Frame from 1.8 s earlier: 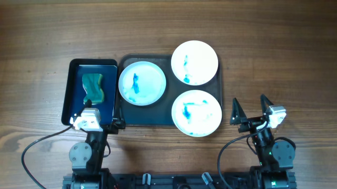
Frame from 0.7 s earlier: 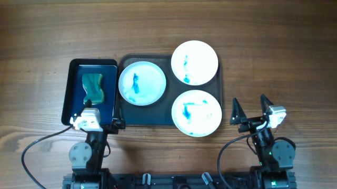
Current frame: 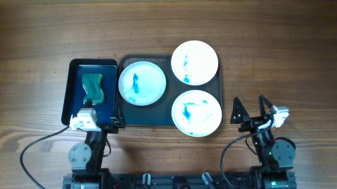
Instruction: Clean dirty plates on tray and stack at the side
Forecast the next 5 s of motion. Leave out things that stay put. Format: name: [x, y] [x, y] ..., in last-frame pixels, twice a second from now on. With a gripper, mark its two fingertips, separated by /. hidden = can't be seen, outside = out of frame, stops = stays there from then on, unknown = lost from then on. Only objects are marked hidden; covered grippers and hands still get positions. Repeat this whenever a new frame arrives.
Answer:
green sponge: [93, 88] [93, 88] [93, 88] [93, 88] [93, 88] [93, 88] [93, 89] [94, 90] [116, 79] [137, 78] [141, 83]
light blue plate: [142, 83] [142, 83] [142, 83] [142, 83] [142, 83] [142, 83] [141, 83] [141, 83] [145, 85] [148, 86] [148, 84]
robot's left gripper: [91, 99]/[117, 99] [93, 95]/[118, 94] [96, 74]/[121, 67] [97, 88]/[119, 76] [60, 90]/[86, 75] [63, 91]/[89, 76] [79, 88]/[97, 80] [91, 90]/[99, 87] [98, 70]/[98, 70] [141, 79]/[142, 79] [152, 91]/[152, 91]
robot's right gripper: [236, 97]/[260, 96] [227, 101]/[250, 94] [218, 75]/[240, 74] [167, 76]/[189, 71] [164, 80]/[170, 81] [164, 78]/[166, 78] [163, 80]/[163, 80] [163, 80]/[163, 80] [167, 83]/[167, 83] [171, 84]/[171, 84] [172, 84]/[172, 84]

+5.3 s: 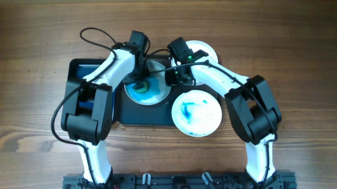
green sponge: [140, 83] [146, 91] [145, 92] [145, 90] [147, 87] [145, 82] [123, 79] [110, 78] [109, 78] [110, 78] [114, 78]
light blue plate: [148, 82] [150, 87] [147, 88] [144, 88] [143, 85] [141, 83] [147, 82] [157, 80] [162, 65] [160, 64] [169, 71]
robot's left gripper: [136, 79]/[136, 79] [156, 83]/[157, 83] [135, 87]/[136, 87] [156, 83]/[156, 83] [136, 86]/[136, 86] [145, 78]/[145, 78] [117, 77]/[117, 77] [106, 73]/[107, 73] [107, 72]/[107, 72] [107, 72]/[107, 72] [117, 73]/[117, 73]
robot's right gripper: [171, 83]/[171, 83] [174, 83]/[174, 83] [167, 87]/[167, 87] [165, 86]/[165, 86] [162, 87]/[163, 87] [163, 85]/[163, 85] [167, 89]/[167, 89] [181, 73]/[182, 73] [179, 58]/[179, 58] [167, 65]/[167, 65] [222, 57]/[222, 57]

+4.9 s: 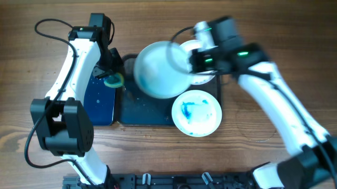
green sponge: [113, 78] [119, 77] [124, 76] [130, 75] [130, 75] [130, 75] [136, 78] [146, 84] [152, 89] [143, 93] [140, 94]
light blue plate: [163, 70] [192, 75] [222, 79] [252, 84] stops
white plate: [196, 113] [196, 113] [196, 113] [196, 113] [178, 105] [160, 98] [151, 95] [148, 94] [145, 95] [143, 98] [142, 97]
robot's left gripper: [112, 72]/[112, 72] [130, 68]/[130, 68] [130, 69]/[130, 69] [130, 69]/[130, 69] [130, 69]/[130, 69] [130, 69]/[130, 69] [130, 70]/[130, 70] [134, 91]/[134, 91] [159, 86]/[159, 86] [135, 88]/[135, 88] [145, 92]/[145, 92]
robot's right gripper: [190, 61]/[190, 61] [276, 85]/[277, 85] [264, 95]/[273, 101] [222, 109]/[231, 112] [219, 118]/[219, 118] [182, 94]/[182, 94] [166, 93]/[172, 93] [168, 94]/[168, 94] [168, 93]/[168, 93] [164, 95]/[165, 95] [166, 96]/[166, 96]

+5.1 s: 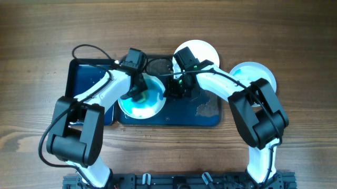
green sponge: [140, 94] [148, 107] [153, 88] [142, 93] [147, 92] [152, 90] [156, 88] [157, 89] [158, 90] [134, 87] [133, 77]
white plate: [142, 96] [145, 101] [146, 88] [145, 95] stops
robot's left gripper: [133, 91]/[133, 91] [151, 109]/[151, 109] [150, 85]/[150, 85] [143, 93]/[143, 93] [156, 85]/[156, 85] [136, 92]/[136, 92] [154, 86]/[154, 86] [132, 92]/[132, 92] [158, 90]/[158, 90] [125, 88]/[125, 88] [131, 71]/[131, 70]

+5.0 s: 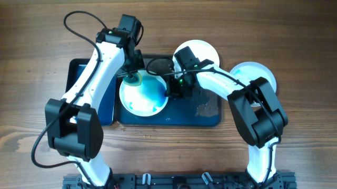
green sponge: [133, 77] [124, 74] [122, 74] [122, 74] [122, 74] [122, 74] [122, 74] [122, 74] [127, 79] [140, 83] [151, 84]
white plate: [144, 93] [167, 89] [174, 83] [181, 78] [225, 70] [253, 85] stops
white plate: [196, 62] [196, 62] [196, 62] [196, 62] [196, 62] [196, 62] [196, 62] [193, 62] [177, 82] [165, 92] [163, 88]
robot's left gripper: [131, 71]/[131, 70] [120, 67]/[120, 67] [120, 67]/[120, 67] [120, 67]/[120, 67] [120, 67]/[120, 67] [120, 67]/[120, 67] [120, 67]/[120, 67] [120, 67]/[120, 67] [123, 68]/[123, 68] [139, 78]/[139, 78] [147, 88]/[147, 88]
robot's right gripper: [166, 95]/[167, 95] [196, 84]/[197, 83] [195, 76]/[195, 75] [191, 82]/[191, 82] [270, 75]/[270, 76] [271, 86]/[283, 97] [219, 51]/[231, 54] [210, 63]/[216, 64] [195, 85]/[195, 85] [187, 93]/[187, 93] [184, 90]/[184, 90]

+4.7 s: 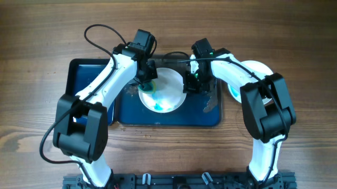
green sponge: [147, 84] [154, 85] [161, 85] [164, 86] [159, 85] [130, 81] [120, 80] stops
white plate: [162, 90] [163, 87] [164, 84] [162, 85] [161, 86] [160, 87] [172, 80] [184, 73] [179, 74] [218, 66] [247, 76]
robot's left gripper: [146, 78]/[147, 78] [152, 89]/[152, 89] [168, 90]/[168, 90] [150, 87]/[150, 87] [158, 81]/[159, 81] [134, 89]/[134, 89] [117, 72]/[117, 72] stops
robot's right gripper: [184, 92]/[185, 92] [184, 90]/[185, 90] [185, 89]/[186, 89] [183, 90]/[184, 90] [183, 90]/[183, 90] [180, 91]/[180, 91] [197, 86]/[197, 86] [206, 72]/[206, 72] [201, 68]/[201, 68] [238, 68]/[238, 68] [272, 90]/[272, 90]

